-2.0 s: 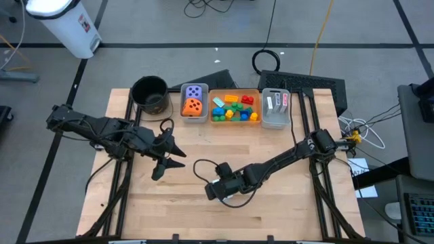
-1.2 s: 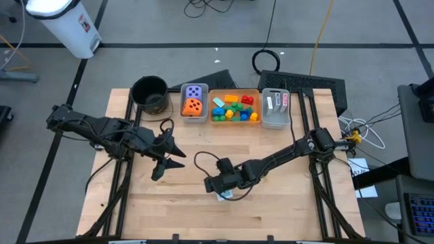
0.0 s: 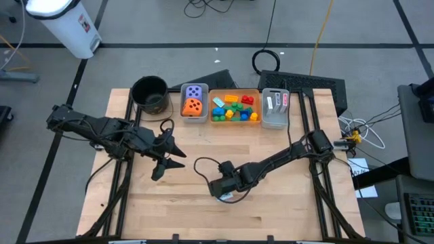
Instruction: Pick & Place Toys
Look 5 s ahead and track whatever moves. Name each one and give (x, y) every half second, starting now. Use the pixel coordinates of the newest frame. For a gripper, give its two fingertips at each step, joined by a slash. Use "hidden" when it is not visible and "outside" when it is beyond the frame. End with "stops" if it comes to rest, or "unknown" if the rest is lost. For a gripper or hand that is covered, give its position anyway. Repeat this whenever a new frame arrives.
robot's right gripper: (214, 187)/(229, 182) (215, 187)/(230, 181) (223, 188)/(237, 182) (244, 180)/(259, 173) (239, 175)/(255, 169) (235, 175)/(251, 170) (238, 177)/(254, 171) (240, 177)/(255, 171) (242, 176)/(258, 170) stops

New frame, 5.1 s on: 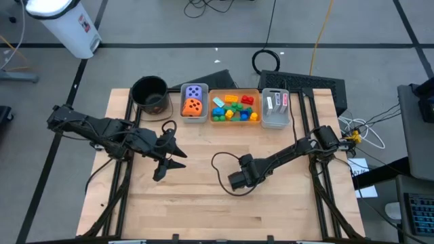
light blue card box: hidden hidden (243, 174) (234, 153) (221, 122) (216, 103) (218, 96) (218, 95) (217, 94) stops
robot's left gripper: (188, 157)/(186, 166) (188, 157)/(186, 166) (188, 157)/(186, 167) (188, 157)/(187, 166) (198, 137)/(199, 147) (211, 119)/(217, 126) (207, 111)/(214, 119) (213, 102)/(219, 110) (214, 97)/(221, 105) stops
robot's right gripper: (242, 176)/(258, 171) (242, 177)/(257, 173) (244, 176)/(256, 173) (232, 154)/(244, 153) (216, 117)/(224, 117) (210, 104)/(215, 103) (219, 88)/(222, 88) (219, 85)/(221, 87) (217, 86)/(219, 88) stops

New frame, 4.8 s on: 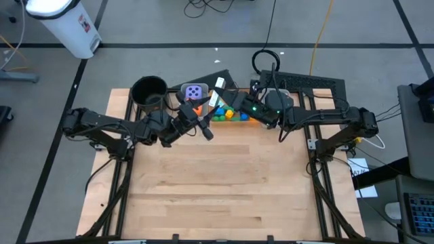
light blue card box: (217, 92) (218, 89) (218, 88) (218, 85) (214, 80) (209, 95) (205, 107) (210, 111) (215, 115) (221, 116) (231, 106)
robot's left gripper: (213, 95)/(220, 104) (214, 97)/(217, 100) (213, 94)/(216, 98) (210, 89)/(213, 93) (208, 87)/(211, 90) (190, 83)/(193, 87) (199, 113)/(200, 116) (210, 117)/(210, 120) (209, 119)/(209, 122) (209, 120)/(209, 124) (210, 109)/(209, 119)
robot's right gripper: (216, 88)/(218, 90) (216, 87)/(219, 90) (217, 86)/(219, 88) (219, 81)/(221, 82) (220, 79)/(219, 79) (222, 76)/(222, 72) (220, 102)/(216, 91) (219, 122)/(213, 110) (218, 120)/(214, 112) (216, 118)/(215, 116) (215, 114)/(215, 112)

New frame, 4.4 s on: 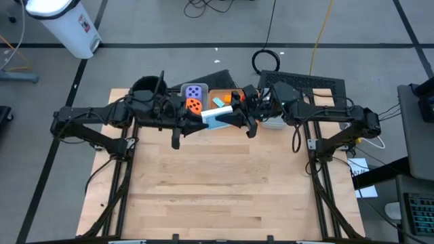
light blue card box: (218, 118) (229, 108) (240, 98) (252, 90) (265, 97) hidden hidden hidden (283, 113) (283, 115) (281, 118)
robot's left gripper: (209, 120)/(209, 123) (210, 111)/(210, 120) (196, 89)/(196, 103) (180, 86)/(182, 100) (181, 94)/(183, 106) (181, 96)/(183, 108) (189, 99)/(191, 111) (193, 100)/(196, 112) stops
robot's right gripper: (216, 118)/(215, 116) (216, 115)/(215, 113) (222, 103)/(222, 102) (248, 85)/(250, 84) (266, 96)/(269, 96) (280, 109)/(283, 109) (283, 113)/(286, 113) (284, 107)/(286, 107) (281, 109)/(283, 109) (279, 111)/(281, 111) (278, 121)/(280, 121)

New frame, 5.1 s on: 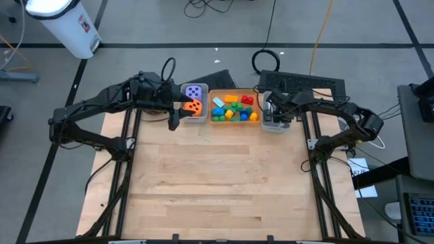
robot's left gripper: (193, 100)/(196, 112) (193, 100)/(196, 112) (193, 100)/(196, 112) (193, 100)/(196, 112) (193, 100)/(196, 112) (180, 91)/(182, 103) (153, 87)/(155, 96) (150, 95)/(152, 102) (154, 102)/(154, 102) (156, 110)/(156, 110) (151, 108)/(151, 108)
robot's right gripper: (278, 121)/(280, 121) (277, 121)/(281, 121) (272, 120)/(279, 120) (275, 120)/(283, 120) (277, 118)/(285, 119) (276, 102)/(281, 102) (278, 86)/(279, 85) (279, 90)/(279, 90) (276, 105)/(276, 105) (278, 116)/(278, 116) (281, 119)/(281, 119)

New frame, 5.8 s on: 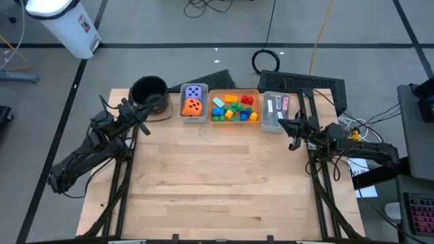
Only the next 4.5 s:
robot's left gripper: (155, 104)/(155, 105) (161, 108)/(162, 108) stops

